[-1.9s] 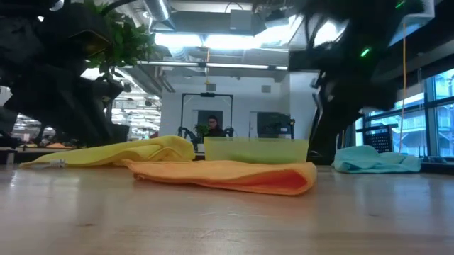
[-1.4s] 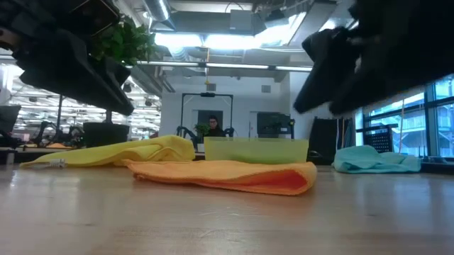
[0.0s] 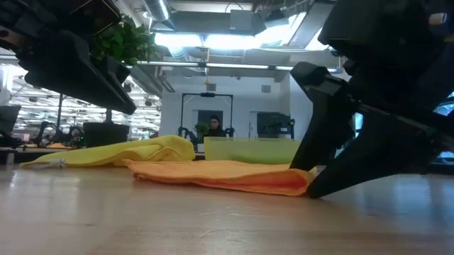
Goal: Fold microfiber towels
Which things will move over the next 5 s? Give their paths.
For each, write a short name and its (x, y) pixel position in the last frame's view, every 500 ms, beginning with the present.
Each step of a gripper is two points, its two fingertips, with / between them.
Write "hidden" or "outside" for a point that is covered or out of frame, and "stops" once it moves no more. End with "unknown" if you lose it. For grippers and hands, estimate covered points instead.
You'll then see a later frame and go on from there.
orange microfiber towel: (226, 175) (227, 174) (240, 157) (240, 152) (239, 152) (236, 143) (231, 135) (225, 126) (222, 127) (223, 145) (224, 159)
robot's left gripper: (131, 111)/(122, 109) (119, 127)/(104, 126) (148, 129)/(129, 135) (158, 138)/(133, 152) (155, 161)/(133, 184) (152, 173)/(132, 193) (150, 174)/(149, 175) (105, 142)/(105, 142) (146, 102)/(146, 102) (162, 117)/(162, 117) (168, 151)/(168, 151)
robot's right gripper: (306, 193)/(290, 176) (295, 178)/(294, 178) (286, 128)/(286, 128) (281, 118)/(281, 118) (269, 121)/(269, 121) (269, 99)/(269, 99) (274, 105)/(274, 105) (348, 109)/(348, 109) (317, 91)/(317, 91) (287, 113)/(287, 113) (283, 139)/(283, 139)

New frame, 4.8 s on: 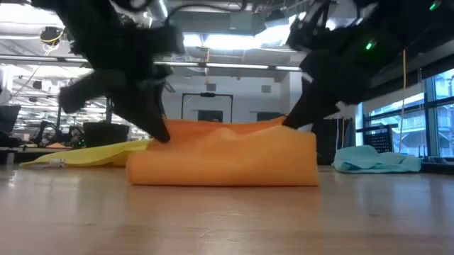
orange microfiber towel: (224, 156) (223, 162) (221, 166) (221, 167) (221, 167) (222, 167) (230, 169) stops
robot's left gripper: (167, 141)/(167, 141) (170, 157)/(170, 157) (172, 153)/(170, 157) (176, 100)/(176, 102) (181, 115)/(181, 115) (189, 152)/(189, 154) (187, 151)/(188, 153) (196, 132)/(197, 133) (191, 165)/(191, 166) (199, 106)/(199, 106) (176, 120)/(176, 120)
robot's right gripper: (284, 131)/(284, 131) (280, 148)/(280, 148) (276, 145)/(279, 143) (272, 111)/(275, 110) (285, 122)/(286, 123) (257, 156)/(258, 156) (268, 169)/(268, 169) (265, 158)/(266, 158) (278, 169)/(278, 169) (267, 145)/(268, 145) (261, 149)/(262, 149)

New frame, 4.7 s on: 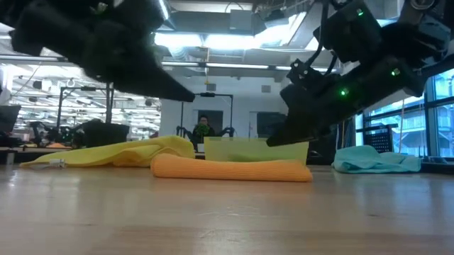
orange microfiber towel: (230, 169) (230, 169) (230, 169) (233, 169) (243, 172) (245, 179) stops
robot's left gripper: (193, 100)/(193, 100) (158, 147)/(158, 147) (149, 171)/(149, 171) (166, 182)/(166, 182) (167, 182)/(167, 182) (169, 179)/(169, 179) (155, 114)/(155, 114) (140, 129)/(122, 132) (183, 148)/(146, 170) (175, 162)/(135, 190) (183, 179)/(155, 209)
robot's right gripper: (268, 144)/(268, 144) (264, 155)/(264, 155) (271, 162)/(271, 162) (291, 174)/(291, 173) (318, 183)/(318, 183) (333, 152)/(332, 153) (331, 130)/(329, 132) (345, 125)/(327, 126) (369, 167)/(324, 154) (355, 207)/(311, 172) (348, 210)/(307, 174)

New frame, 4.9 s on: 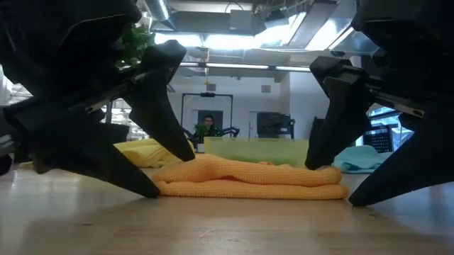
orange microfiber towel: (245, 179) (248, 178) (248, 166) (249, 170) (250, 162) (246, 155) (244, 155) (240, 157) (219, 145) (222, 143) (217, 156)
robot's left gripper: (183, 179)/(152, 212) (171, 188)/(167, 193) (175, 154)/(175, 154) (183, 153)/(183, 153) (192, 127)/(192, 127) (186, 117)/(186, 117) (186, 117)/(186, 117) (172, 129)/(172, 129) (127, 129)/(127, 129) (116, 59)/(116, 59) (165, 103)/(165, 103)
robot's right gripper: (348, 209)/(308, 174) (346, 210)/(307, 175) (304, 163)/(280, 135) (312, 165)/(285, 139) (325, 192)/(290, 153) (335, 181)/(304, 143) (333, 176)/(311, 151) (321, 160)/(319, 158) (331, 153)/(331, 153) (312, 124)/(311, 124) (287, 143)/(287, 143)

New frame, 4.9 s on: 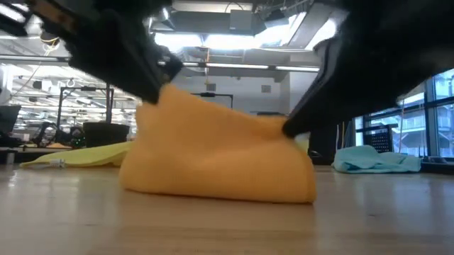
orange microfiber towel: (216, 154) (223, 160) (230, 164) (235, 163) (240, 160) (242, 164) stops
robot's left gripper: (158, 102)/(158, 102) (176, 138)/(176, 138) (188, 144)/(188, 144) (195, 135)/(192, 134) (203, 93)/(199, 88) (213, 141)/(213, 141) (211, 170)/(212, 172) (225, 104)/(226, 101) outside (115, 14)/(106, 5) (111, 23)/(102, 14)
robot's right gripper: (289, 133)/(289, 133) (289, 149)/(289, 149) (290, 160)/(290, 160) (292, 160)/(293, 159) (285, 129)/(292, 125) (263, 144)/(269, 141) (269, 167)/(273, 167) (261, 103)/(264, 105) outside/(279, 4) (333, 23)/(331, 30) (333, 38)/(331, 45)

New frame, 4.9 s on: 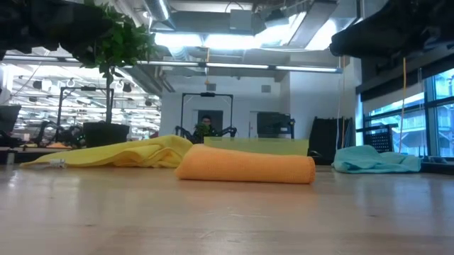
robot's left gripper: (111, 23)/(102, 14) (111, 23)/(102, 15) (111, 23)/(102, 14) (111, 23)/(102, 15) (111, 23)/(102, 15) (111, 23)/(102, 15) (111, 24)/(102, 15) (111, 25)/(102, 17) (111, 26)/(102, 17) (111, 21)/(102, 12) outside
robot's right gripper: (333, 39)/(331, 45) (332, 39)/(330, 46) (332, 40)/(330, 46) (332, 39)/(330, 46) (326, 22)/(323, 30) (309, 16)/(306, 24) (291, 49)/(282, 61) (266, 138)/(261, 130) (271, 166)/(266, 146) (286, 171)/(282, 151) (279, 165)/(278, 145)

